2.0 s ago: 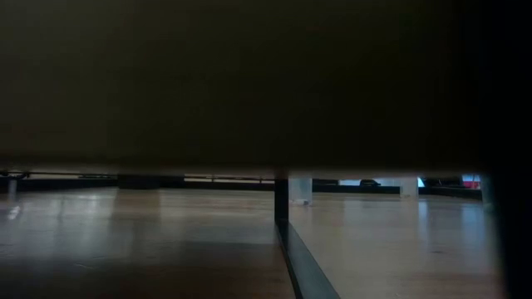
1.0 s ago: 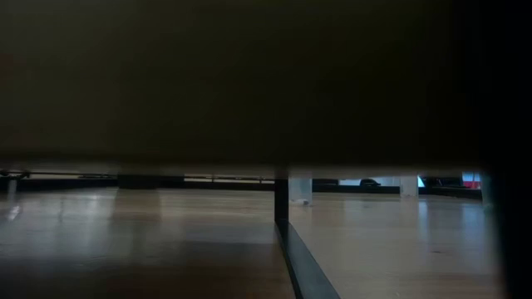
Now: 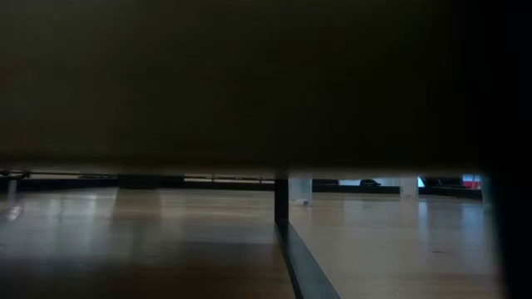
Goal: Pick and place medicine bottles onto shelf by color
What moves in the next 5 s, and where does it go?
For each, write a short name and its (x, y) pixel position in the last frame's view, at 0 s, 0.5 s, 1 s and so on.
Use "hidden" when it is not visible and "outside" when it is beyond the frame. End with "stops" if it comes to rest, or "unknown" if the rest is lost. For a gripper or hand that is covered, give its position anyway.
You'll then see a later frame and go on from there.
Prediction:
translucent green medicine bottle: hidden hidden hidden hidden hidden (165, 172) (171, 174) (173, 177) (174, 180) stops

